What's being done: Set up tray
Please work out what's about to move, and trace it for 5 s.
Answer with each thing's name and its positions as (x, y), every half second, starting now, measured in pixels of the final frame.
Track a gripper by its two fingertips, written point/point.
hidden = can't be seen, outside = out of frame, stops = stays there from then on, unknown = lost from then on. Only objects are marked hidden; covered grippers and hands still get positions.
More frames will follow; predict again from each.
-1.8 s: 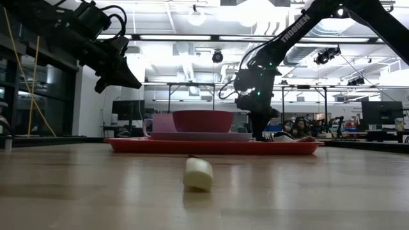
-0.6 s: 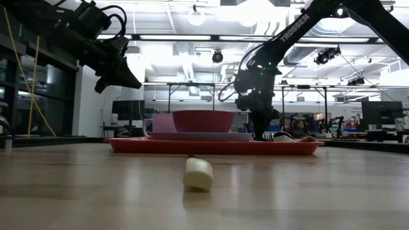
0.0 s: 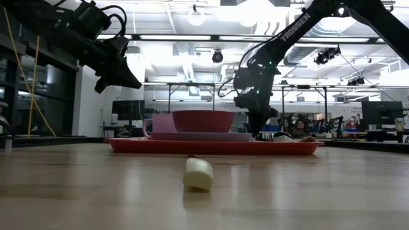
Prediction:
robot's left gripper: (139, 88)/(141, 86) (140, 88)/(141, 85) (133, 95)/(134, 92) (124, 94)/(124, 91) (110, 48)/(109, 44) (96, 22)/(94, 18) (97, 32)/(95, 28) (107, 58)/(106, 54) (106, 70)/(104, 67) (106, 73)/(105, 70) (106, 73)/(106, 70)
robot's right gripper: (253, 136)/(253, 136) (257, 89)/(257, 89) (261, 43)/(261, 43) (221, 56)/(221, 56) (182, 70)/(183, 71) (169, 94)/(187, 108) (192, 108)/(212, 119) (202, 128)/(224, 138) (184, 141)/(206, 152) (192, 177)/(214, 185) (202, 198)/(213, 200)

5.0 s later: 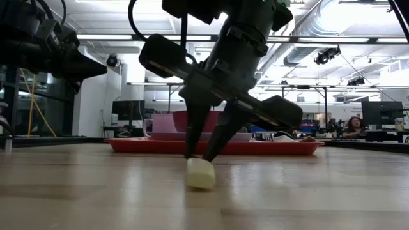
knife with cream handle: (200, 172) (214, 171) (217, 171) (329, 164) (336, 162) (336, 162) (342, 150) (349, 138) (355, 125) (367, 81) (332, 84)
robot's right gripper: (202, 198)/(213, 200) (215, 200)/(219, 201) (225, 201)/(229, 202) (292, 175)/(295, 174) (303, 165)/(308, 164) (298, 166)/(308, 163) (301, 171)/(303, 170) (312, 165)/(313, 165) (334, 133)/(335, 133) (376, 78)/(376, 78) (318, 88)/(318, 88)

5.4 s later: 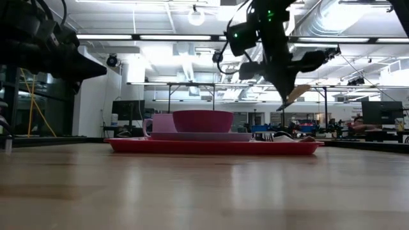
knife with cream handle: (295, 96) (285, 115) (288, 121) (290, 128) (292, 137) (292, 141) (289, 140) (288, 140) stops
robot's right gripper: (293, 101)/(293, 101) (280, 122)/(281, 122) (286, 124)/(287, 124) (286, 124)/(286, 124) (295, 146)/(296, 146) (291, 147)/(292, 147) (288, 143)/(289, 142) (286, 142)/(287, 142) (286, 144)/(287, 144) (287, 153)/(288, 153) (277, 148)/(281, 147)

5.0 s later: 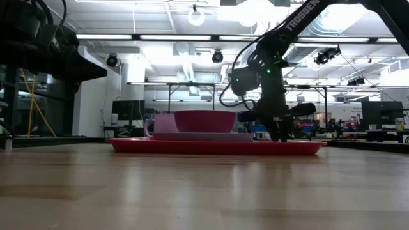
robot's right gripper: (279, 148)/(282, 148) (274, 148)/(283, 147) (280, 147)/(289, 146) (280, 146)/(289, 145) (272, 118)/(280, 119) (250, 121)/(257, 122) (265, 132)/(271, 132) (265, 132)/(271, 132) (266, 133)/(272, 132) (268, 140)/(274, 139) (270, 141)/(275, 140)

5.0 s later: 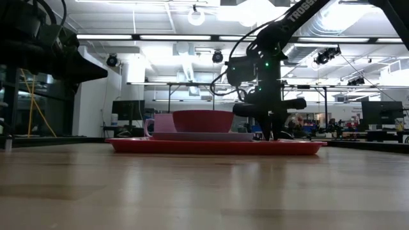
robot's left gripper: (107, 77)/(106, 75) (107, 78)/(106, 75) (107, 78)/(106, 75) (107, 78)/(106, 75) (107, 78)/(106, 75) (107, 78)/(106, 75) (107, 76)/(107, 73) (108, 76)/(107, 72) (101, 44)/(98, 40) (98, 41)/(95, 36) (96, 47)/(92, 43)
robot's right gripper: (270, 141)/(275, 140) (270, 145)/(276, 144) (271, 147)/(277, 146) (271, 147)/(277, 145) (273, 142)/(278, 141) (271, 133)/(276, 132) (272, 80)/(276, 81) (283, 48)/(284, 48) (293, 14)/(293, 14) (319, 28)/(319, 28) (331, 28)/(331, 28)

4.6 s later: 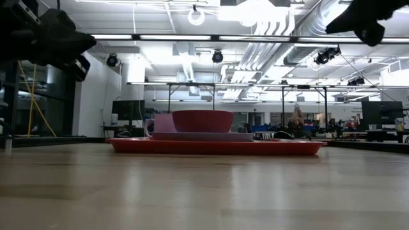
robot's left gripper: (96, 42)/(93, 38) (97, 48)/(94, 43) (103, 57)/(101, 53) (108, 60)/(106, 56) (115, 71)/(113, 68) (110, 58)/(108, 55) (106, 60)/(104, 57) stops
robot's right gripper: (325, 29)/(325, 29) (329, 37)/(329, 37) (322, 62)/(322, 62) (319, 64)/(319, 64) (314, 77)/(314, 77) (319, 69)/(319, 69) (328, 74)/(328, 74) (322, 77)/(322, 77) (324, 81)/(324, 81) stops

